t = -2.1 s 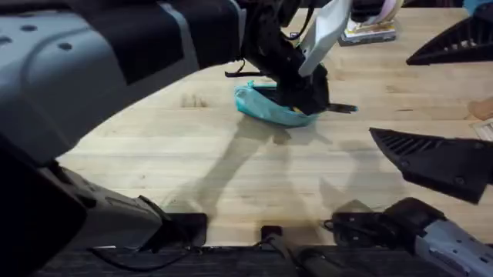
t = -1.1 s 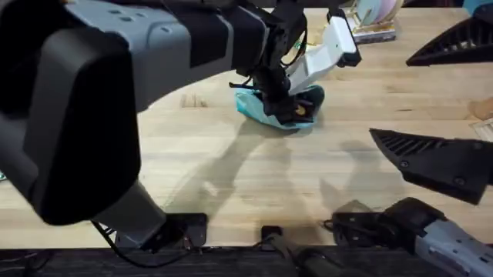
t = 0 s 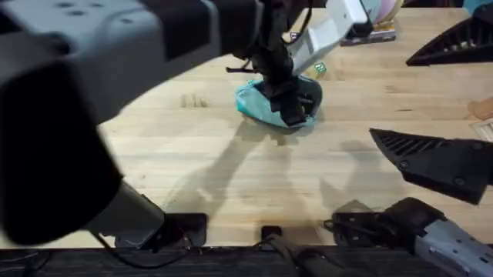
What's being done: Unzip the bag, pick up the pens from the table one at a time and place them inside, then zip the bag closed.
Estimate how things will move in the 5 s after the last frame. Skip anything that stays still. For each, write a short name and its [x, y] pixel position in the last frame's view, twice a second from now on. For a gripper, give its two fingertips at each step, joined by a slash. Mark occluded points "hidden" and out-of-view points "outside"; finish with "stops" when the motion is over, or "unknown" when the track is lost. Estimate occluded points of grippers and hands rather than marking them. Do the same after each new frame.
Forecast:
robot's left gripper: [293, 82]/[301, 114] [254, 41]/[270, 79] [204, 29]/[224, 64] [189, 26]/[205, 63] [198, 51]/[210, 77] [201, 57]/[211, 80] [207, 51]/[214, 79] [212, 47]/[217, 77] [216, 58]/[220, 85] stops
robot's right gripper: [371, 126]/[408, 59] [360, 110]/[397, 48] [329, 77]/[368, 33] [292, 44]/[333, 39] [277, 18]/[316, 36] [240, 37]/[280, 46] [228, 47]/[267, 49] [228, 59]/[265, 59] [229, 72]/[263, 71] [229, 77]/[263, 75] [236, 80]/[251, 79]

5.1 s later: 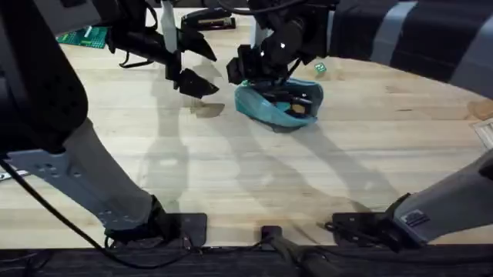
robot's left gripper: [217, 59]/[220, 85] [217, 59]/[220, 85] [218, 58]/[222, 84] [232, 59]/[234, 87] [251, 74]/[250, 100] [256, 85]/[256, 85] [256, 84]/[256, 84] stops
robot's right gripper: [239, 80]/[249, 79] [244, 79]/[244, 79] [246, 63]/[246, 63] [247, 64]/[247, 64] [247, 64]/[247, 64] [247, 64]/[247, 64] [258, 61]/[259, 61] [294, 63]/[294, 63] [340, 74]/[340, 74] [352, 93]/[352, 93] [350, 104]/[351, 104]

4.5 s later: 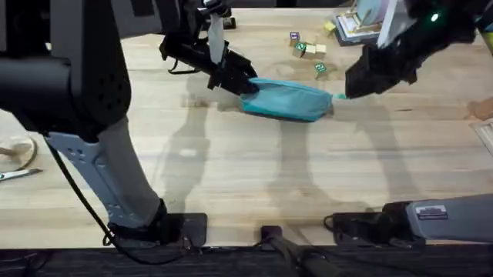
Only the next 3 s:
robot's left gripper: [260, 85]/[260, 85] [260, 85]/[260, 85] [257, 85]/[257, 85] [257, 85]/[257, 85] [258, 71]/[256, 97] [250, 70]/[248, 98] [236, 29]/[242, 68]
robot's right gripper: [352, 93]/[352, 93] [350, 104]/[351, 104] [352, 71]/[393, 78] [374, 74]/[422, 80] [383, 74]/[434, 75] [383, 75]/[434, 75] [385, 84]/[437, 83]

